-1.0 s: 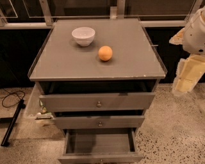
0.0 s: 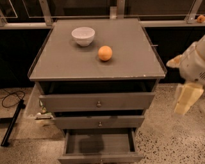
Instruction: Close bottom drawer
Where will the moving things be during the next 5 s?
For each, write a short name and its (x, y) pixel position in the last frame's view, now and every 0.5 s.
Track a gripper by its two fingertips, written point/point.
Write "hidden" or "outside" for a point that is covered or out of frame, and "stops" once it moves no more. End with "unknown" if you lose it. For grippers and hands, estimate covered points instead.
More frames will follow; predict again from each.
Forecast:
robot gripper with yellow fingers: (167, 65)/(178, 113) (163, 91)/(171, 133) (159, 119)/(161, 143) (155, 129)/(157, 140) (154, 132)/(155, 139) (151, 136)/(152, 142) (148, 142)/(148, 146) (146, 144)/(146, 148) (145, 144)/(144, 149) (142, 145)/(141, 150) (132, 150)/(132, 153)

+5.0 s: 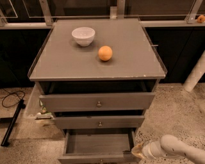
gray wooden drawer with metal knob: (101, 146) (101, 146) (101, 146) (101, 146) (101, 145) (101, 145) (101, 144) (101, 144) (101, 140) (100, 133) (100, 128)
robot gripper with yellow fingers: (132, 150)/(132, 153) (131, 154)/(131, 158) (130, 159)/(131, 163) (127, 160)/(128, 163) (124, 160)/(126, 163) (123, 159)/(125, 163) (124, 158)/(125, 163) (124, 157)/(125, 163) (125, 152)/(125, 163) (127, 142)/(123, 161) (123, 136)/(119, 153)

